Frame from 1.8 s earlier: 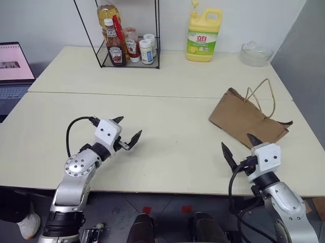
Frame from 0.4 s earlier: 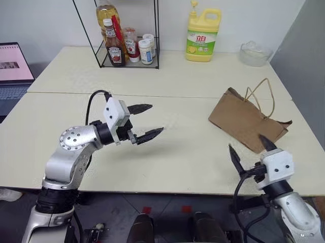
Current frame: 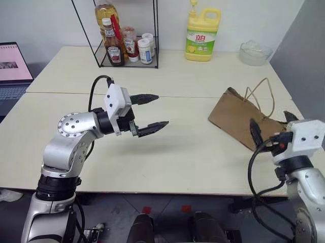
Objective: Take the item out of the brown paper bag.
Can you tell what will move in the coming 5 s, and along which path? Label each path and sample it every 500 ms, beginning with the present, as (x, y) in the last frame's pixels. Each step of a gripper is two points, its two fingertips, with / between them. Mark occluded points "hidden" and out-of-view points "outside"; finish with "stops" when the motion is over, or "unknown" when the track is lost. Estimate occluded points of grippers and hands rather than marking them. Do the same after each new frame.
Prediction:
brown paper bag: (249, 120) (249, 120) (248, 119) (246, 114) (220, 107) (178, 100) (160, 101) (158, 101) (163, 104) stops
left gripper: (159, 97)/(169, 122) (161, 97)/(172, 122) (162, 97)/(172, 122) (157, 98)/(168, 122) (146, 105)/(159, 126) (133, 114)/(149, 132) (130, 116)/(147, 134) (129, 115)/(146, 133) (131, 112)/(147, 130) (132, 99)/(143, 113) (131, 76)/(137, 83)
right gripper: (251, 118)/(284, 111) (253, 104)/(277, 98) (259, 93)/(269, 89) (255, 77)/(257, 75) (221, 61)/(224, 59) (174, 50)/(176, 48) (152, 57)/(154, 55) (152, 63)/(154, 60) (167, 80)/(170, 68) (188, 116)/(196, 98) (193, 135)/(205, 119)

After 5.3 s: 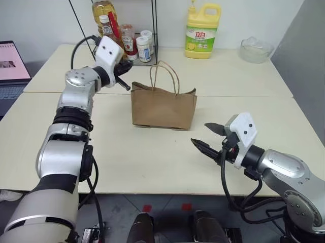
brown paper bag: (164, 106) (161, 112) (159, 122) (159, 141) (159, 141) (159, 141) (159, 141) (159, 140) (159, 138) stops
left gripper: (130, 61)/(134, 63) (143, 92)/(144, 94) (136, 120)/(137, 121) (136, 138)/(136, 140) (144, 156)/(134, 175) (156, 168)/(145, 185) (163, 174)/(155, 185) (165, 167)/(161, 172) (169, 156)/(166, 160) (171, 152)/(169, 155) (172, 151)/(170, 154)
right gripper: (190, 139)/(204, 124) (197, 146)/(210, 132) (195, 155)/(207, 138) (192, 159)/(203, 142) (189, 178)/(196, 157) (187, 188)/(192, 166) (186, 187)/(192, 164) (183, 191)/(185, 168) (178, 195)/(175, 171) (173, 189)/(168, 166) (172, 183)/(166, 164)

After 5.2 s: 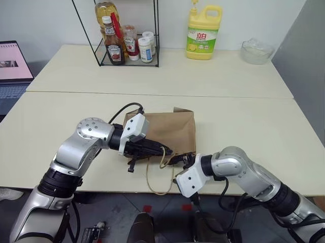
brown paper bag: (160, 137) (161, 137) (161, 135) (163, 133) (163, 131) (163, 131) (162, 131) (160, 130) (157, 128) stops
left gripper: (173, 151)/(171, 153) (169, 150)/(167, 152) (167, 133)/(166, 135) (170, 106)/(170, 108) (167, 92)/(166, 94) (163, 92)/(163, 93) stops
right gripper: (172, 181)/(165, 163) (168, 174)/(167, 170) (169, 173)/(169, 171) (170, 171)/(170, 169) (170, 170)/(170, 168) (179, 174)/(176, 164) (166, 159)/(165, 142) (150, 147)/(151, 127) (145, 145)/(146, 124) (145, 143)/(145, 123) (146, 143)/(144, 127)

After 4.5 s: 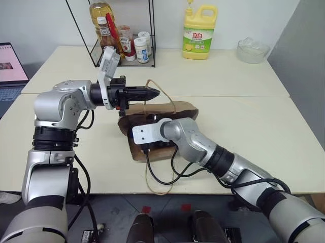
brown paper bag: (158, 130) (157, 130) (156, 129) (156, 128) (156, 126) (159, 125) (161, 126) (161, 126) (160, 126) (161, 125) (162, 120)
orange soda bottle with blue cap: (155, 131) (154, 134) (151, 133) (148, 133) (145, 129) (147, 110) (173, 59) (244, 102) (244, 134) (246, 135) (246, 136)
left gripper: (160, 92)/(160, 93) (161, 92)/(161, 94) (160, 92)/(159, 93) (158, 91)/(158, 92) (158, 89)/(158, 91) (160, 89)/(159, 91) (161, 90)/(161, 91) (164, 89)/(163, 91) (164, 89)/(163, 90) (163, 88)/(162, 90) (147, 78)/(152, 86)
right gripper: (145, 143)/(145, 123) (146, 143)/(144, 127) (143, 142)/(142, 126) (140, 142)/(140, 125) (138, 141)/(140, 118) (141, 121)/(148, 96) (165, 71)/(179, 47) (237, 112)/(239, 93) (238, 143)/(236, 126) (229, 143)/(230, 116) (214, 131)/(222, 105)

